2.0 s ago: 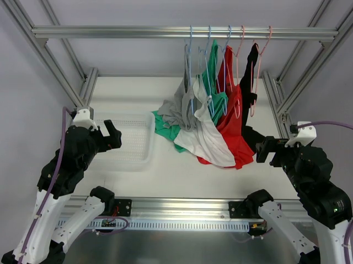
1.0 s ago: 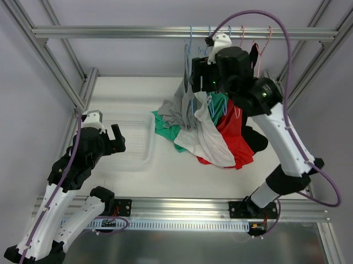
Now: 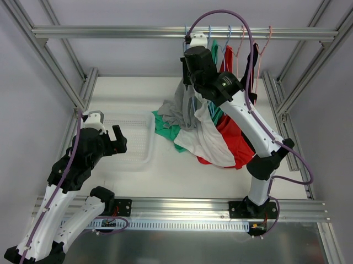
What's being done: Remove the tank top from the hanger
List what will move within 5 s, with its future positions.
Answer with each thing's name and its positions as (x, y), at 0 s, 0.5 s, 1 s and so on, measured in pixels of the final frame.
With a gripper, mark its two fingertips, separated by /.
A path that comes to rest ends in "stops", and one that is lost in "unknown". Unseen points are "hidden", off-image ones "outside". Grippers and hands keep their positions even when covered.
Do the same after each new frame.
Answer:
gray tank top: (180, 105) (181, 103) (186, 106) (200, 124) (224, 149) (227, 155) (228, 156) (227, 158) (224, 167) (212, 182) (207, 179)
blue wire hanger: (189, 68) (191, 65) (196, 79) (222, 112) (253, 142) (258, 152) (258, 153) (260, 156) (269, 173) (227, 126) (251, 78)
robot's left gripper: (104, 141)/(126, 139) (104, 141)/(126, 139) (106, 141)/(127, 139) (130, 125)/(148, 129) (200, 111)/(221, 129) (219, 117)/(230, 126) (221, 116)/(234, 125) (220, 119)/(220, 119) (186, 117)/(186, 117) (196, 168)/(196, 169) (197, 191)/(197, 191)
robot's right gripper: (188, 71)/(189, 71) (189, 69)/(189, 69) (195, 77)/(195, 77) (226, 120)/(226, 120) (266, 158)/(266, 158) (269, 165)/(269, 165) (268, 166)/(268, 166) (269, 170)/(269, 170) (291, 193)/(291, 193) (239, 145)/(239, 145) (249, 117)/(249, 117)

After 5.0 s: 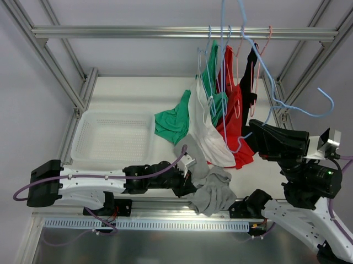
gray tank top: (206, 179) (205, 179) (205, 179) (205, 179) (205, 179) (205, 179) (205, 179) (205, 179) (205, 180) (204, 183) (197, 176)
blue wire hanger: (253, 74) (232, 103) (204, 99) (186, 65) (185, 67) (183, 70) (180, 70) (182, 70) (181, 70) (181, 70) (184, 70)
robot's left gripper: (196, 189)/(196, 189) (159, 159)/(177, 169) (141, 158)/(160, 169) (135, 161)/(154, 169) (133, 166)/(152, 172) (137, 165)/(157, 172) (152, 160)/(172, 169) (188, 168)/(206, 180) (194, 181)/(210, 193) (203, 190)/(204, 191) (199, 174)/(201, 175)
robot's right gripper: (251, 120)/(251, 120) (233, 122)/(233, 122) (211, 103)/(211, 103) (187, 72)/(187, 72) (184, 71)/(184, 71) (179, 77)/(192, 76) (199, 90)/(222, 85) (239, 146)/(259, 137) (243, 167)/(259, 155) (242, 174)/(256, 161) (244, 174)/(258, 161)

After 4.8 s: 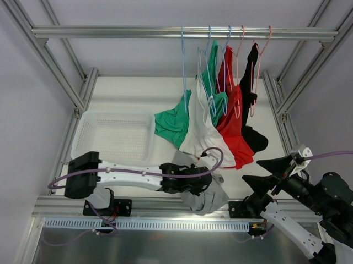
gray tank top: (201, 184) (188, 160) (165, 138) (125, 131) (117, 143) stops
white tank top: (204, 134) (204, 134) (204, 134) (204, 134) (204, 134) (204, 134) (204, 134) (204, 134) (203, 132) (202, 130) (202, 125)
blue wire hanger: (207, 73) (207, 73) (207, 73) (207, 73) (207, 73) (207, 73) (207, 73) (207, 73) (205, 72) (202, 67) (207, 66)
robot's left gripper: (201, 185)/(202, 186) (192, 161)/(193, 162) (163, 131)/(164, 131) (124, 122)/(125, 122) (109, 136)/(122, 126) (110, 126)/(129, 119) (108, 140)/(128, 141) (102, 149)/(122, 147) stops
robot's right gripper: (243, 175)/(257, 161) (244, 174)/(259, 160) (245, 171)/(260, 158) (235, 165)/(249, 151) (227, 155)/(242, 143) (211, 125)/(230, 119) (208, 84)/(221, 81) (204, 78)/(209, 77) (206, 77)/(206, 77) (202, 74)/(203, 74) (209, 70)/(209, 70)

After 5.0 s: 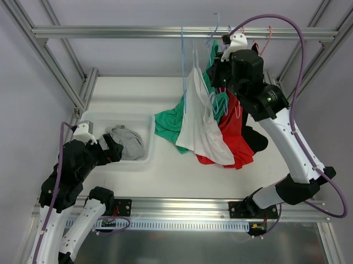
white tank top: (202, 125) (204, 134) (217, 155) (223, 170) (224, 176) (219, 173) (215, 174) (216, 183) stops
blue wire hanger: (207, 64) (217, 95) (247, 139) (262, 155) (264, 158) (258, 161) (255, 167) (236, 96) (265, 93) (241, 108) (221, 87)
robot's left gripper: (101, 148)/(122, 145) (120, 139)/(137, 142) (185, 115)/(200, 135) (217, 113)/(226, 124) (220, 115)/(225, 121) (212, 114)/(213, 114) (186, 111)/(187, 111) (200, 176)/(200, 177) (193, 179)/(193, 179) (176, 169)/(187, 179) (169, 166)/(184, 179)
robot's right gripper: (209, 70)/(209, 70) (222, 105)/(222, 105) (260, 159)/(260, 159) (280, 176)/(280, 176) (277, 174)/(277, 174) (269, 173)/(269, 173) (274, 191)/(274, 191) (243, 132)/(243, 132) (262, 127)/(262, 127) (245, 124)/(245, 124) (222, 97)/(222, 97)

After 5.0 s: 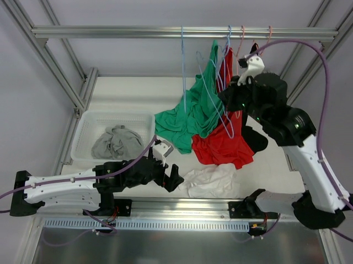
white tank top: (213, 182) (213, 182) (213, 182) (213, 182) (214, 182) (195, 168) (151, 138) (137, 137) (136, 142) stops
blue wire hanger: (219, 85) (203, 69) (195, 68) (195, 69) (192, 69) (195, 69) (193, 69) (191, 69) (194, 69) (193, 69) (196, 69)
robot's left gripper: (169, 166)/(184, 179) (168, 170)/(183, 182) (169, 168)/(186, 179) (193, 169)/(211, 180) (209, 180)/(221, 189) (196, 176)/(197, 177) (150, 134)/(150, 134) (127, 130)/(132, 128) (124, 134)/(144, 130) (121, 146)/(140, 150) (118, 148)/(138, 151)
robot's right gripper: (220, 94)/(220, 94) (201, 70)/(201, 70) (190, 81)/(202, 79) (230, 107)/(253, 99) (237, 146)/(256, 134) (241, 152)/(260, 139) (241, 150)/(260, 137) (233, 134)/(255, 125) (222, 87)/(240, 83) (223, 76)/(228, 75) (220, 73)/(221, 73)

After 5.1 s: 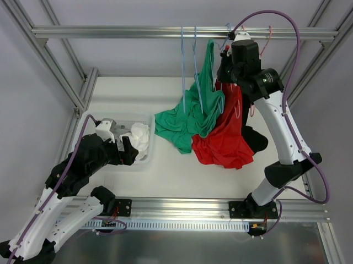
green tank top: (192, 110) (192, 108) (194, 112) (209, 135) (223, 160) (223, 162) (221, 169) (206, 164) (205, 168) stops
blue wire hanger: (220, 68) (221, 63) (227, 78) (249, 133) (262, 169) (263, 172) (275, 196) (252, 117) (270, 98) (243, 91) (224, 80)
robot's left gripper: (118, 148)/(137, 150) (117, 148)/(137, 150) (116, 148)/(136, 150) (142, 125)/(159, 134) (216, 120)/(233, 137) (224, 127)/(224, 127) (196, 125)/(197, 125) (195, 187)/(195, 188) (185, 184)/(185, 184) (173, 169)/(188, 182) (169, 168)/(185, 182)
robot's right gripper: (219, 72)/(219, 72) (221, 66)/(221, 66) (226, 82)/(226, 82) (253, 146)/(253, 146) (269, 182)/(269, 182) (270, 184)/(270, 184) (284, 220)/(284, 220) (250, 151)/(250, 151) (271, 123)/(271, 122) (239, 114)/(239, 114) (216, 75)/(216, 75)

